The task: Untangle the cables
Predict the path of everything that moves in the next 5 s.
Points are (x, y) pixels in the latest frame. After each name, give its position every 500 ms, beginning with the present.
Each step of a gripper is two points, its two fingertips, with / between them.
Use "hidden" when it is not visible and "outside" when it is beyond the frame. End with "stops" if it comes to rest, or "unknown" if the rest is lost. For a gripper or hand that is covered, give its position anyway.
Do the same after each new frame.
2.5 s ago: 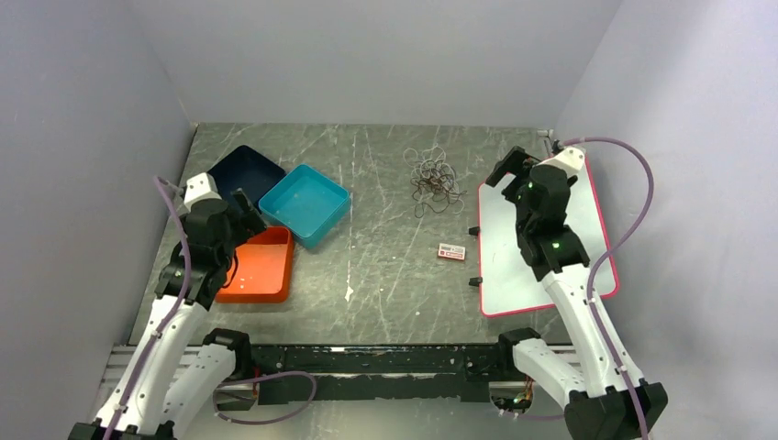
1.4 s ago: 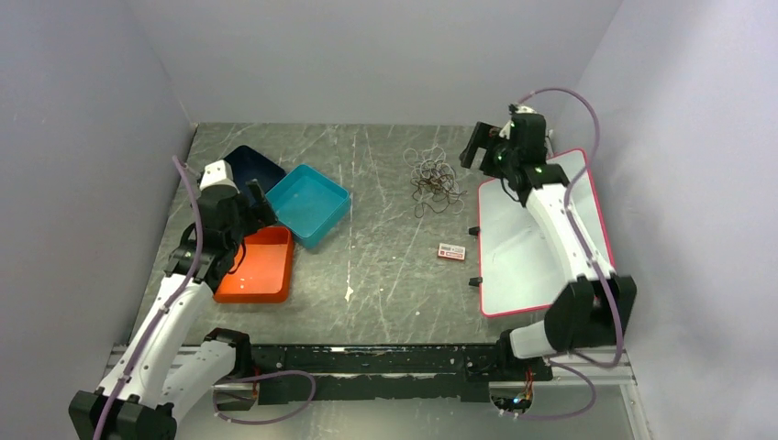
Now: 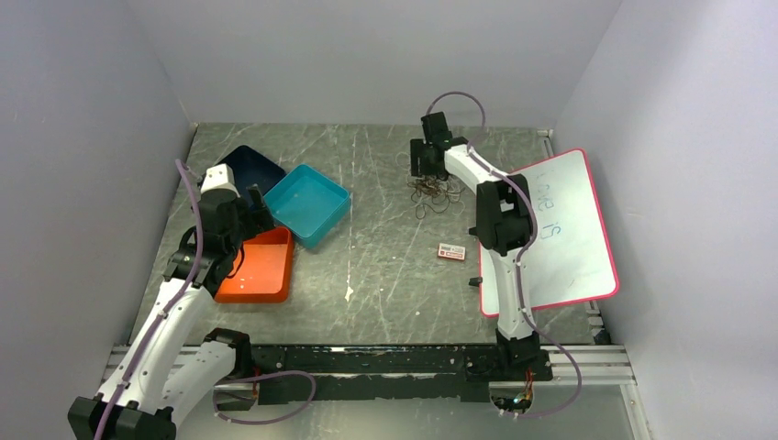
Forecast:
short white cable: (432, 176) (415, 213) (378, 248) (356, 256) (358, 255) (359, 253) (359, 253) (359, 252) (360, 243) (366, 235) (368, 231)
long white cable: (435, 184) (422, 219) (387, 251) (375, 259) (374, 258) (374, 258) (374, 258) (375, 257) (376, 255) stops
dark brown cable bundle: (434, 191) (423, 224) (392, 256) (382, 264) stops
robot's left gripper: (232, 220)/(267, 210) (233, 221)/(267, 210) (235, 221)/(269, 211) (234, 220)/(267, 208) (227, 218)/(262, 203) (236, 220)/(272, 211) (236, 222)/(272, 213) (238, 218)/(273, 212) (260, 205)/(293, 205) (310, 187)/(331, 200) (318, 182)/(336, 196)
robot's right gripper: (415, 175)/(436, 174) (404, 207)/(419, 204) (361, 246)/(374, 237) (348, 248)/(371, 230) (343, 235)/(370, 221) (326, 232)/(340, 225) (332, 240)/(340, 236) (336, 235)/(336, 235) (345, 206)/(345, 206) (364, 185)/(364, 185) (368, 184)/(368, 184)

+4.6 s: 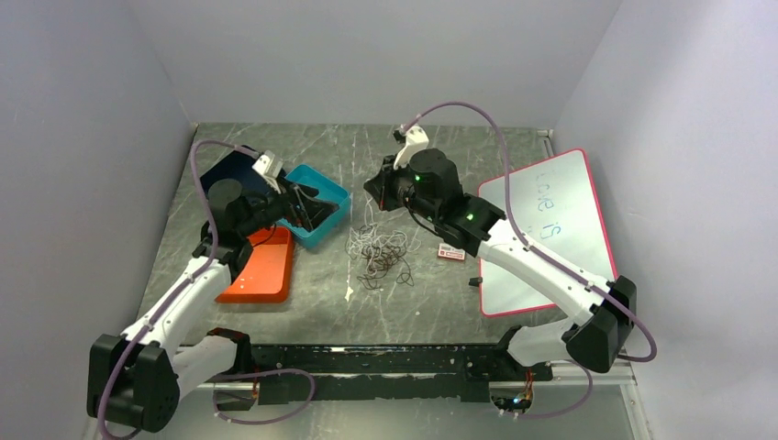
short white cable: (368, 232) (368, 231) (370, 231) (371, 230) (372, 229) (376, 221) (383, 208) (394, 187) (413, 165) (420, 160) (428, 170)
long white cable: (379, 250) (379, 250) (379, 250) (379, 249) (378, 248) (381, 253) (386, 262) stops
robot's left gripper: (318, 191)/(337, 204) (316, 180)/(332, 192) (324, 181)/(340, 197) (360, 198)/(374, 216) (378, 206)/(388, 217) (383, 220)/(387, 225) (383, 244)/(386, 248) (382, 254)/(384, 256) (381, 264)/(383, 266) (378, 249)/(387, 256) (363, 218)/(383, 233)
robot's right gripper: (367, 184)/(367, 184) (369, 184)/(369, 184) (370, 183)/(370, 183) (370, 179)/(370, 179) (365, 175)/(365, 175) (373, 164)/(373, 164) (382, 151)/(382, 151) (396, 139)/(396, 139) (429, 99)/(429, 99) (441, 98)/(441, 98) (444, 107)/(444, 107)

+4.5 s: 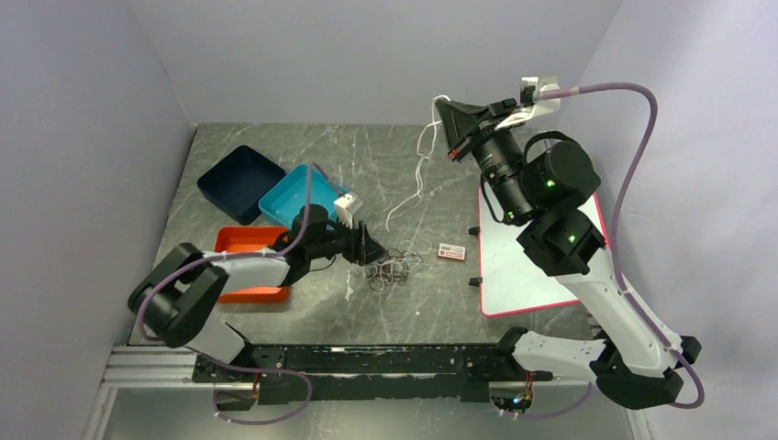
short white cable: (421, 159) (429, 171) (436, 179) (433, 183) (416, 183) (376, 174) (324, 167) (303, 175) (310, 196) (311, 204) (312, 205)
dark brown cable bundle: (387, 267) (382, 266) (378, 266) (371, 266) (366, 265) stops
robot's left gripper: (378, 245)/(388, 252) (361, 218)/(382, 233) (339, 230)/(362, 251) (332, 234)/(351, 260) (304, 196)/(337, 213) (239, 211)/(276, 203) (228, 231)/(264, 219) (228, 236)/(264, 224) stops
robot's right gripper: (441, 99)/(441, 99) (444, 107)/(444, 107) (443, 113)/(443, 113) (440, 118)/(440, 118) (425, 124)/(425, 124) (362, 115)/(362, 115) (300, 108)/(300, 108) (281, 130)/(281, 130) (298, 181)/(298, 181) (305, 202)/(309, 199) (305, 194)/(324, 183)

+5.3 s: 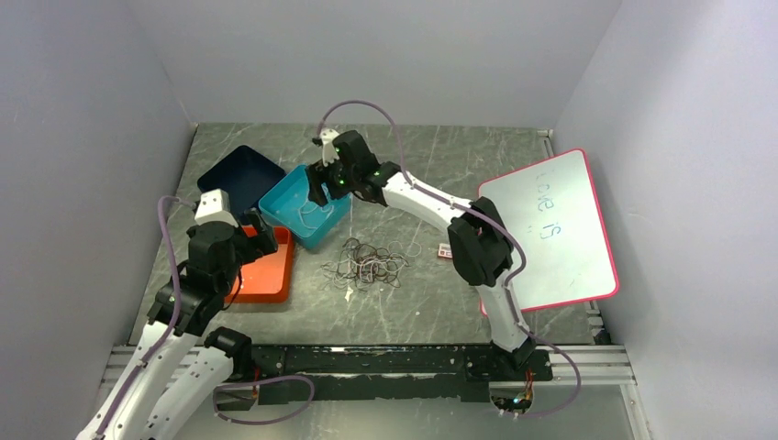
long white cable: (378, 265) (378, 265) (378, 265) (382, 265) (388, 267) (390, 267) (387, 266) (387, 266) (388, 266) (389, 265) (391, 246)
dark brown cable bundle: (365, 265) (365, 265) (366, 265) (374, 265) (381, 266) stops
robot's left gripper: (233, 238)/(269, 227) (246, 234)/(281, 226) (309, 244)/(338, 246) (338, 262)/(366, 267) (377, 250)/(402, 259) (356, 237)/(384, 244) (329, 243)/(360, 248) (329, 245)/(360, 250) (329, 245)/(360, 251) (329, 246)/(360, 252) (329, 235)/(360, 242)
robot's right gripper: (309, 198)/(328, 186) (337, 210)/(354, 200) (366, 232)/(381, 226) (402, 232)/(420, 230) (424, 232)/(442, 232) (414, 240)/(432, 239) (402, 259)/(413, 257) (409, 283)/(418, 282) (406, 281)/(412, 281) (407, 279)/(407, 279) (411, 226)/(411, 226)

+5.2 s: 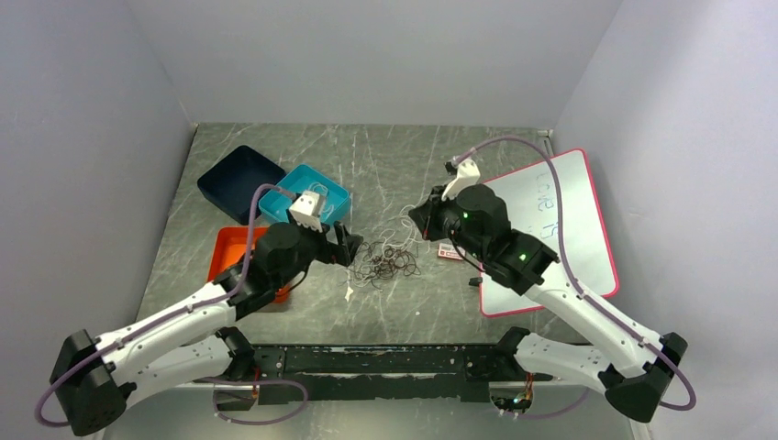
long white cable: (391, 239) (391, 228) (388, 223) (394, 212) (404, 194) (421, 170) (443, 148) (470, 133) (498, 121) (531, 105) (558, 94)
robot's left gripper: (330, 224)/(361, 235) (350, 202)/(377, 224) (385, 188)/(409, 213) (408, 203)/(420, 217) (405, 235)/(410, 240) (404, 249)/(407, 253) (403, 257)/(405, 260) (398, 265)/(400, 268) (395, 269)/(397, 272) stops
robot's right gripper: (411, 212)/(411, 212) (404, 188)/(404, 188) (395, 185)/(395, 185) (405, 172)/(405, 172) (417, 148)/(417, 148) (439, 118)/(439, 118) (477, 88)/(477, 88) (521, 54)/(521, 54) (570, 24)/(570, 24) outside outside

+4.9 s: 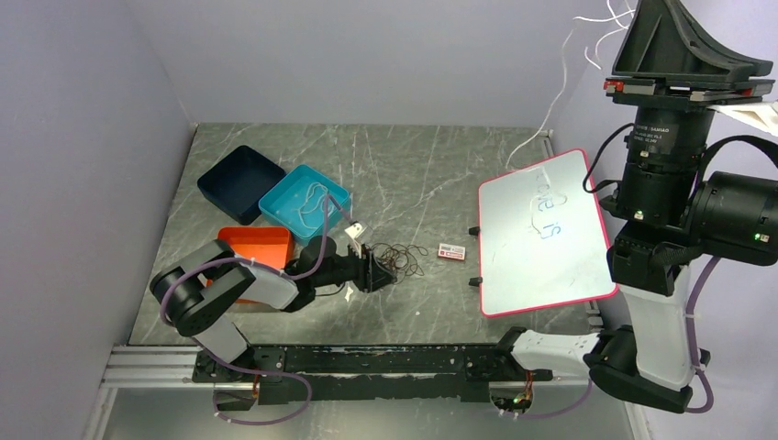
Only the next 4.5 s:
long white cable: (565, 91) (516, 113) (490, 124) (476, 127) (456, 129) (407, 131) (352, 138) (318, 161) (314, 176) (317, 185)
robot's left gripper: (391, 271)/(397, 277) (392, 241)/(404, 259) (384, 219)/(399, 244) (399, 181)/(417, 209) (415, 182)/(418, 186) (380, 166)/(380, 166) (308, 145)/(308, 145) (289, 171)/(290, 171) (293, 180)/(296, 179) (278, 190)/(295, 185)
robot's right gripper: outside (585, 13)/(585, 13) (535, 35)/(535, 35) (516, 45)/(516, 45) (501, 51)/(501, 51) (449, 69)/(449, 69) (371, 102)/(371, 102) (334, 128)/(334, 128) (321, 149)/(321, 149) (314, 158)/(314, 158)

